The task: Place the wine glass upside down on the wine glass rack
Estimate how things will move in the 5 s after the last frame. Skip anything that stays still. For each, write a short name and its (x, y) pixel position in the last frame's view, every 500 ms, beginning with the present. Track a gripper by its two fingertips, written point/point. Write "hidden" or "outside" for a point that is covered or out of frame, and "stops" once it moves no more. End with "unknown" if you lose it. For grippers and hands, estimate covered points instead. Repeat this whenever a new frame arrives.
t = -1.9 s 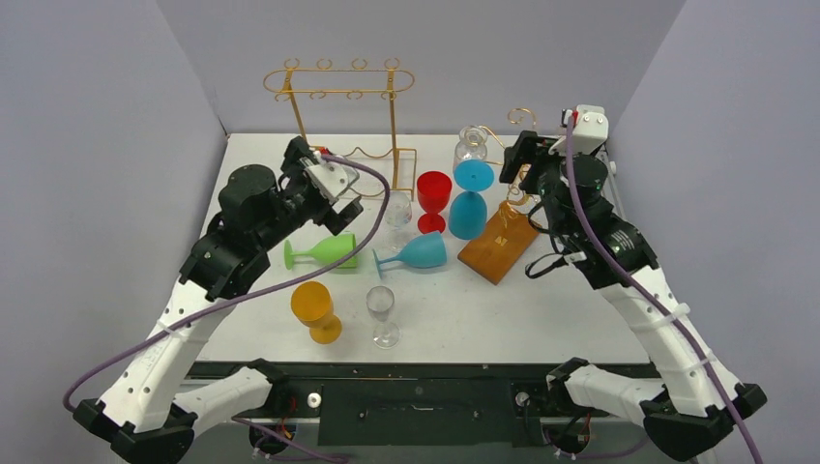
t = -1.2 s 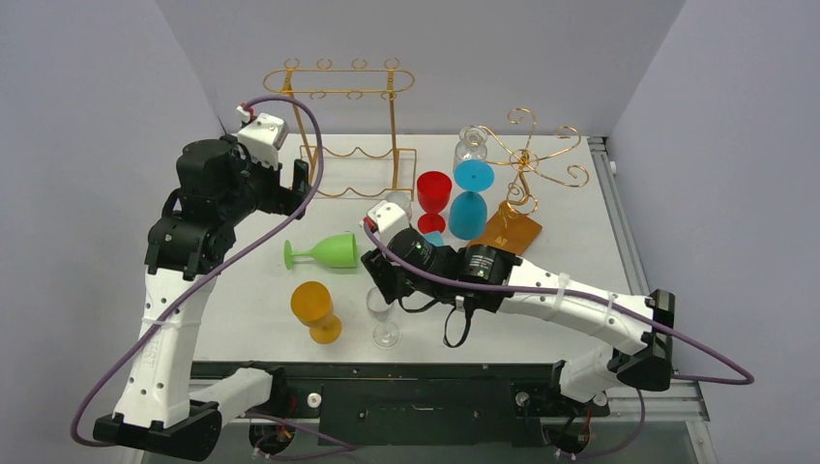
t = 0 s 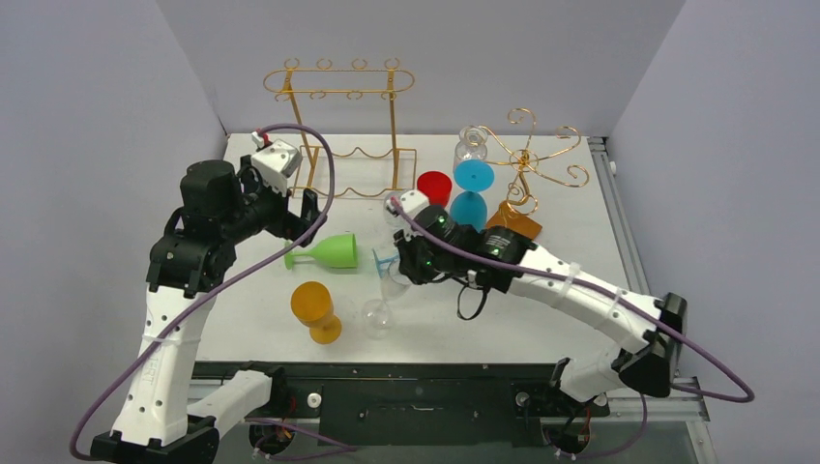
clear champagne flute: (389, 296) (402, 227) (404, 211) (404, 209) (393, 211) (383, 217) (381, 221) (404, 217) (441, 208) (492, 215) (544, 223)
robot's left gripper: (287, 193)/(326, 216) (310, 201)/(342, 226) (336, 205)/(360, 227) (352, 200)/(354, 201) (334, 161)/(336, 163) (343, 169)/(344, 172) (345, 180)/(346, 183) (346, 180)/(347, 183) (317, 141)/(352, 196) (326, 149)/(358, 205) (329, 151)/(360, 206)
robot's right gripper: (400, 270)/(404, 268) (443, 204)/(448, 201) (437, 196)/(442, 193) (437, 202)/(442, 199) (431, 246)/(461, 223) (412, 250)/(442, 214) (387, 266)/(411, 230) (384, 263)/(398, 241) (433, 248)/(454, 232) (494, 254)/(518, 247) (518, 249)/(543, 249)

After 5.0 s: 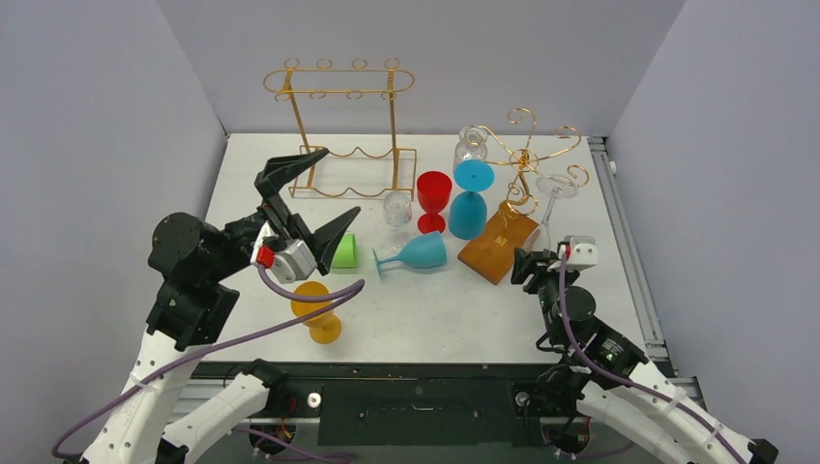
clear champagne flute: (545, 223) (539, 213) (522, 209) (513, 215) (512, 219) (512, 221) (512, 224) (515, 230) stops
robot's right gripper: (518, 248)/(543, 249) (516, 239)/(541, 241) (501, 233)/(525, 233) (494, 239)/(517, 235) (493, 245)/(516, 241) (495, 248)/(518, 244) (490, 253)/(521, 250) (496, 251)/(526, 243) (491, 214)/(516, 203) (498, 130)/(527, 124) (508, 144)/(530, 137)

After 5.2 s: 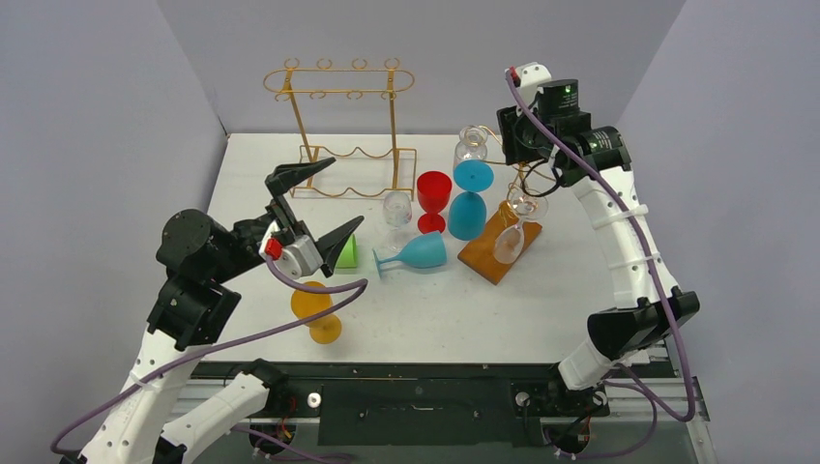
clear champagne flute: (515, 229) (511, 232) (490, 224) (482, 225) (485, 234) (486, 244) stops
gold scroll rack with wooden base: (516, 203) (516, 203) (514, 209) (515, 214) (519, 217) stops
blue wine glass: (469, 203) (469, 203) (463, 185) (469, 185) (486, 197) (499, 207) (500, 214) stops
clear wine glass: (470, 150) (470, 149) (478, 143) (486, 144) (493, 150) (498, 154) stops
robot's left gripper: (336, 160)/(364, 215) (338, 160)/(365, 215) (338, 160)/(365, 215) (338, 161)/(364, 216) (336, 161)/(363, 216) (335, 161)/(362, 216) (331, 161)/(362, 215) (308, 161)/(347, 191) (273, 176)/(313, 190) (264, 194)/(303, 205) (258, 217)/(293, 225)
robot's right gripper: (505, 149)/(526, 141) (499, 149)/(509, 145) (501, 148)/(504, 146) (514, 157)/(518, 156) (519, 152)/(522, 151) (550, 121)/(554, 122) (539, 132)/(550, 132) (442, 175)/(462, 168) (364, 236)/(384, 222) (379, 261)/(401, 247) (375, 260)/(398, 247)

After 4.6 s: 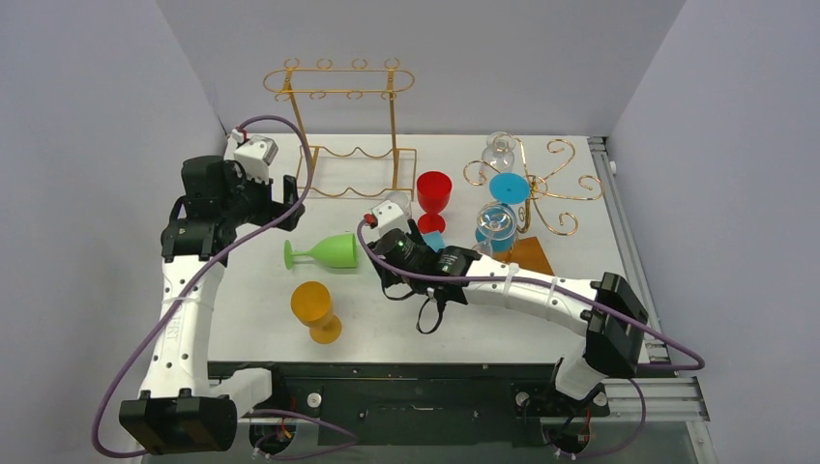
green wine glass: (324, 253) (324, 253) (324, 253) (323, 255) (328, 248) (334, 241) (339, 235) (342, 240) (344, 238) stops
robot's left gripper: (264, 196)/(303, 208) (252, 227)/(286, 234) (266, 257)/(290, 260) (285, 253)/(288, 253) (282, 242)/(283, 243) (263, 174)/(265, 175) (301, 200)/(302, 202) (313, 218)/(314, 220) (315, 212)/(316, 214) stops
robot's right gripper: (384, 266)/(406, 252) (374, 258)/(396, 245) (376, 255)/(394, 245) (381, 257)/(393, 251) (382, 255)/(392, 250) (364, 227)/(393, 205) (365, 250)/(385, 214) (353, 246)/(368, 212) (499, 139)/(530, 133) (523, 165)/(549, 163) (517, 157)/(534, 156)

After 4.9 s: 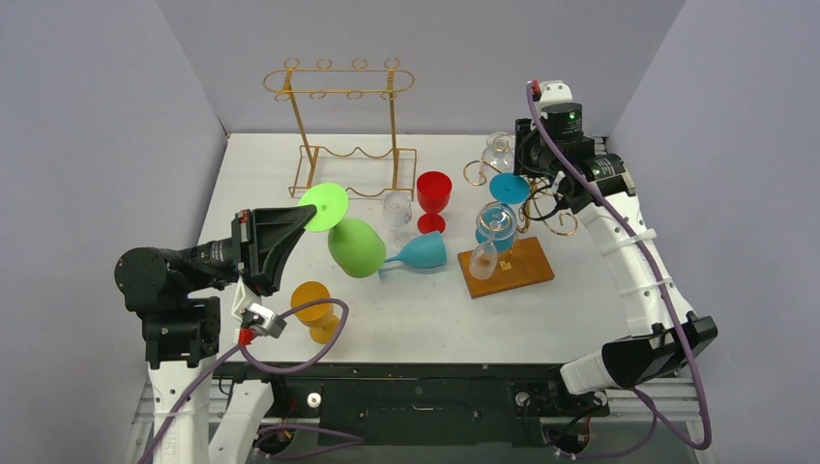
clear champagne flute: (488, 244) (488, 244) (486, 244) (488, 240) (474, 236) (466, 219) (465, 212) stops
green wine glass: (346, 233) (346, 232) (350, 233) (351, 230) (351, 229) (351, 228) (351, 227) (352, 227) (353, 224) (356, 218) (356, 233)
gold scroll rack with wooden base: (523, 222) (523, 222) (523, 222) (519, 218) (510, 208) (507, 199) (508, 193) stops
blue wine glass: (500, 214) (500, 213) (498, 213) (496, 209) (487, 204) (482, 193) (484, 186) stops
clear wine glass: (497, 155) (497, 155) (496, 155) (492, 151) (486, 145) (482, 133) (488, 130) stops
robot's left gripper: (316, 208)/(317, 209) (317, 207)/(318, 209) (320, 208)/(321, 210) (322, 205)/(323, 206) (323, 204)/(324, 206) (323, 203)/(324, 205) (324, 202)/(325, 203) (325, 202)/(325, 203) (325, 198)/(326, 200) (330, 190)/(330, 191) (330, 212)/(331, 213)
robot's right gripper: (518, 158)/(535, 156) (520, 156)/(527, 155) (517, 154)/(520, 154) (511, 150)/(514, 150) (505, 143)/(508, 143) (499, 131)/(503, 131) (507, 127)/(510, 128) (509, 112)/(520, 114) (520, 96)/(535, 98) (454, 187)/(483, 165) (381, 271)/(389, 230)

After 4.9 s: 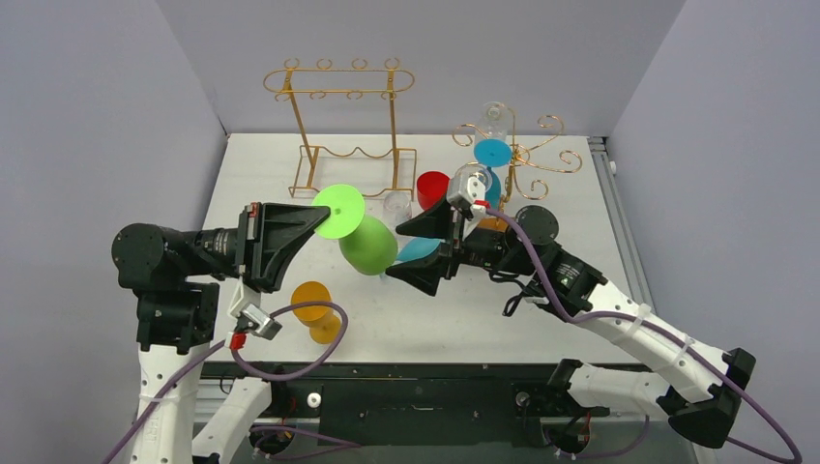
green wine glass: (357, 232) (345, 239) (337, 234) (333, 216) (324, 197) (330, 192) (355, 206) (383, 208) (440, 202) (525, 222) (551, 216)
robot's left gripper: (330, 210)/(331, 211) (331, 219)/(332, 220) (330, 207)/(331, 208) (320, 178)/(321, 180) (314, 161)/(316, 163) (307, 144)/(310, 147) (300, 139)/(327, 161) (315, 150)/(345, 184) (324, 152)/(349, 190) (314, 137)/(346, 180) (316, 140)/(349, 184)
robot's right gripper: (386, 269)/(394, 230) (348, 277)/(353, 236) (344, 269)/(352, 231) (327, 254)/(335, 217) (315, 240)/(328, 201) (309, 227)/(325, 193) (332, 244)/(347, 209) (392, 238)/(413, 208) (419, 231)/(444, 206) (502, 243)/(534, 237) (528, 233)/(562, 237)

